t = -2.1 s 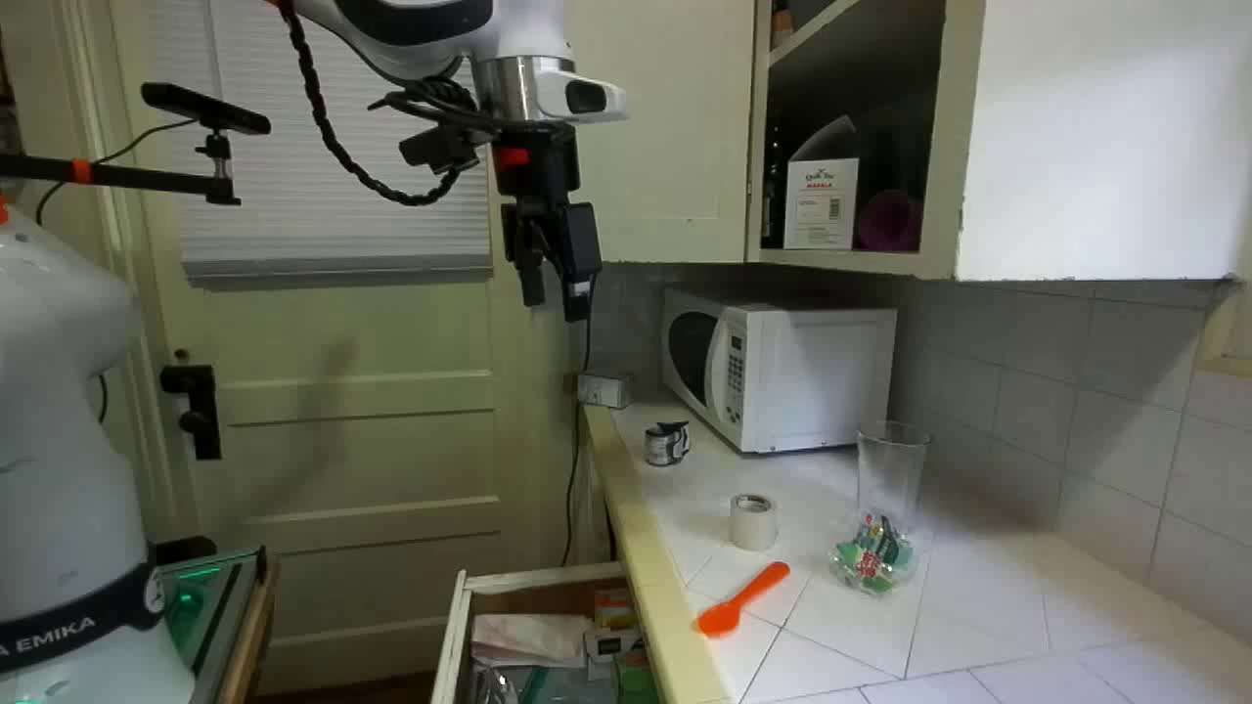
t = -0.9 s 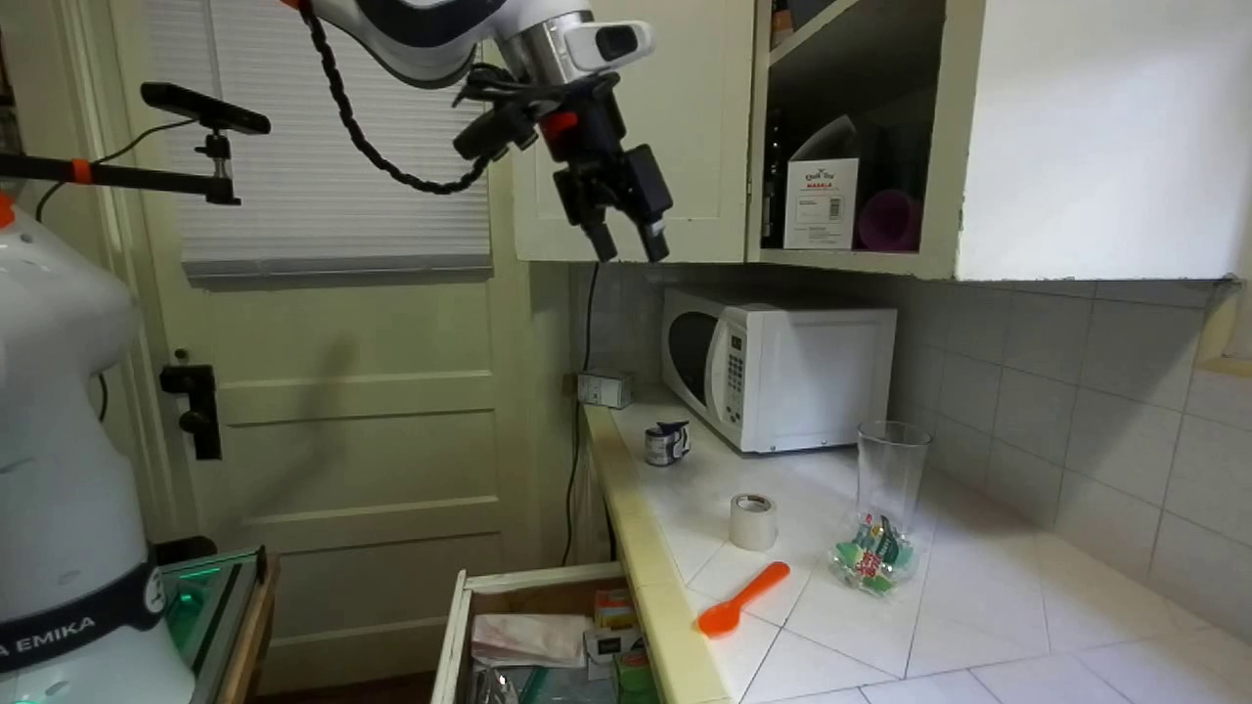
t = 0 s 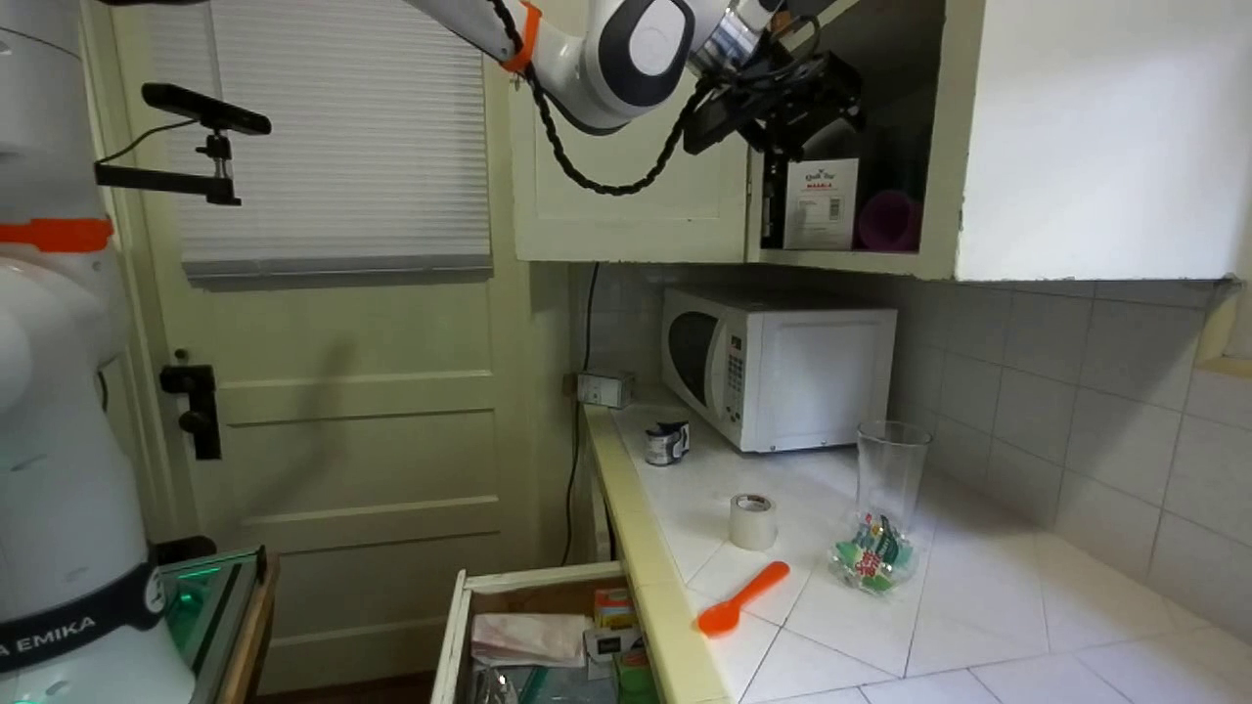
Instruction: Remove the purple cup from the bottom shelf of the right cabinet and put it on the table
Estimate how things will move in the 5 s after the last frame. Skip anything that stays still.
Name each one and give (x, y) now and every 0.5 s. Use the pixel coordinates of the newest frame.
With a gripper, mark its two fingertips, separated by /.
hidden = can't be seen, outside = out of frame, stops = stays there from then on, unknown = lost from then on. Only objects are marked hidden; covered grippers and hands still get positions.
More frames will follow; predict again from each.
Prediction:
gripper: (863, 127)/(805, 157) (877, 153)/(820, 184) (893, 160)/(831, 196) (908, 142)/(846, 188) (899, 170)/(841, 213) (898, 180)/(843, 222) (910, 183)/(855, 227) (915, 193)/(862, 236) (914, 199)/(873, 233) (918, 195)/(877, 232) (901, 194)/(861, 232)

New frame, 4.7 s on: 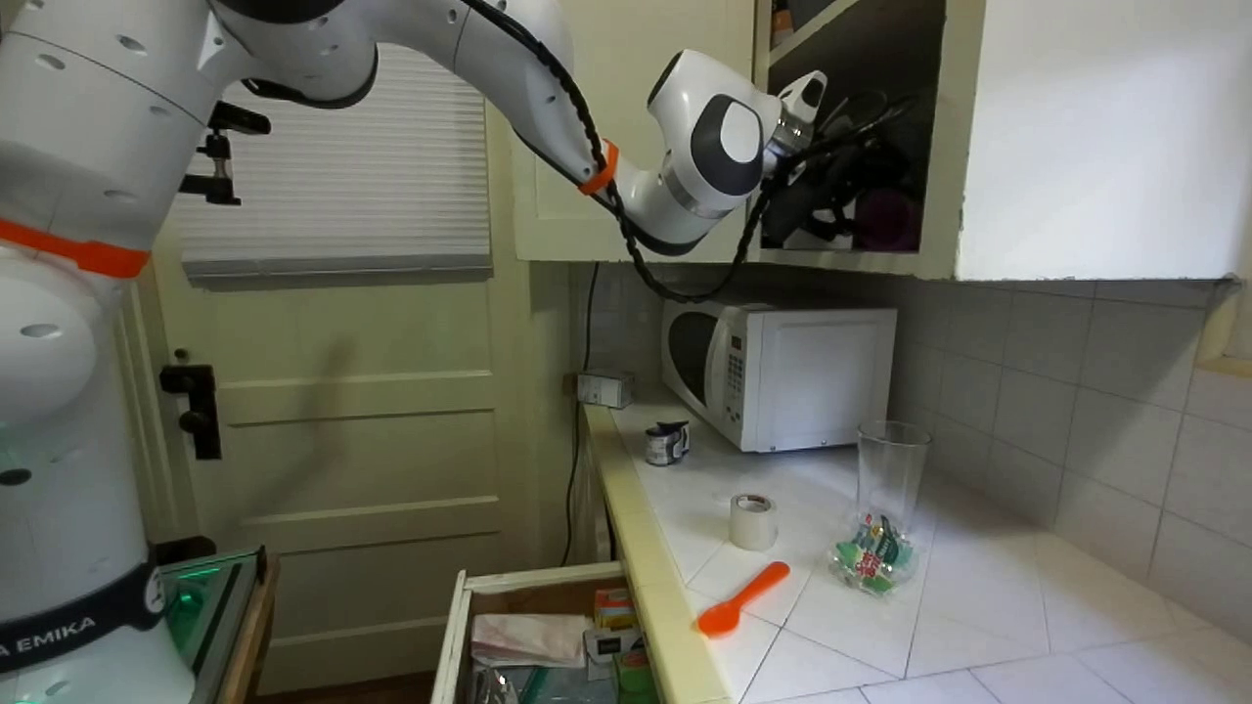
purple plastic cup: (888, 219) (881, 212) (867, 204) (848, 188) (795, 158) (681, 178) (618, 262) (672, 365) (708, 454) (697, 506) (708, 555)
gripper: (911, 197)/(871, 234) (899, 187)/(860, 227) (874, 179)/(834, 221) (877, 162)/(831, 205) (818, 126)/(771, 163) (712, 146)/(665, 181) (612, 224)/(565, 246) (665, 357)/(623, 348) (744, 455)/(715, 432) (700, 506)/(686, 469) (727, 577)/(719, 528)

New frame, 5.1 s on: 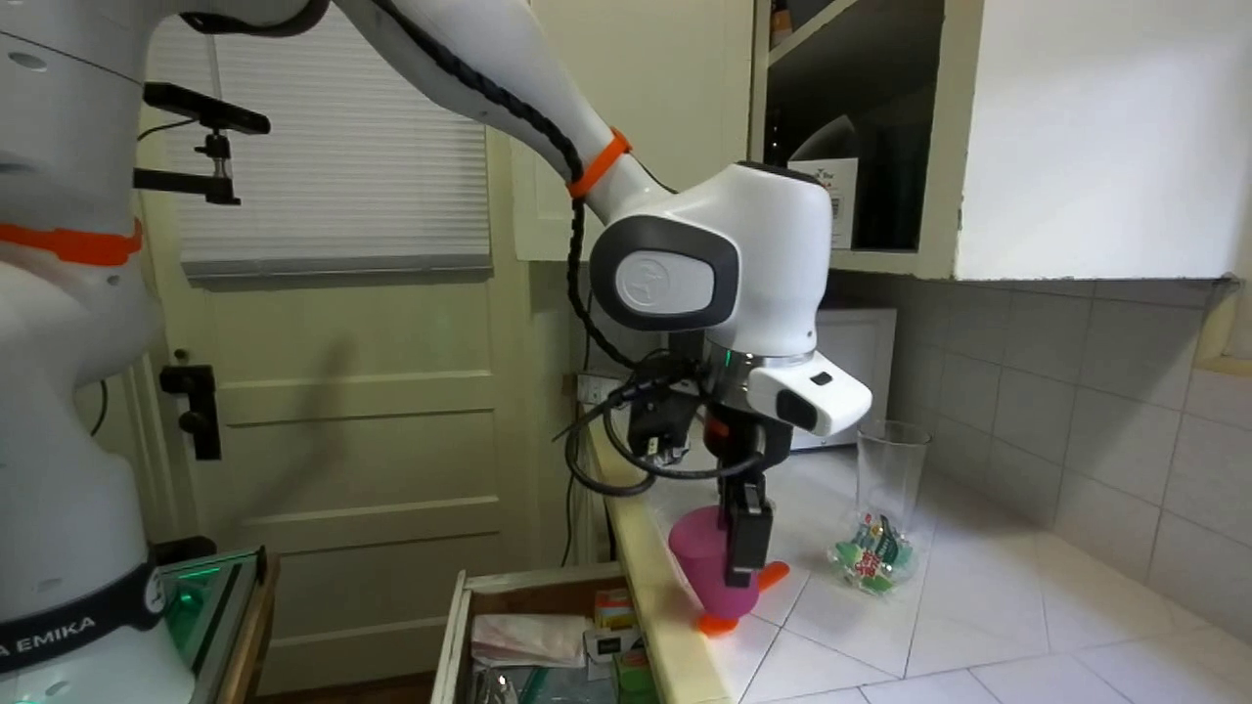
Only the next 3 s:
purple plastic cup: (716, 561) (748, 592) (730, 587) (752, 577) (762, 571) (766, 580) (767, 594)
gripper: (736, 584)/(727, 534) (772, 622)/(762, 564) (749, 614)/(745, 558) (766, 607)/(764, 551) (787, 598)/(786, 544) (770, 605)/(774, 553) (766, 619)/(771, 552)

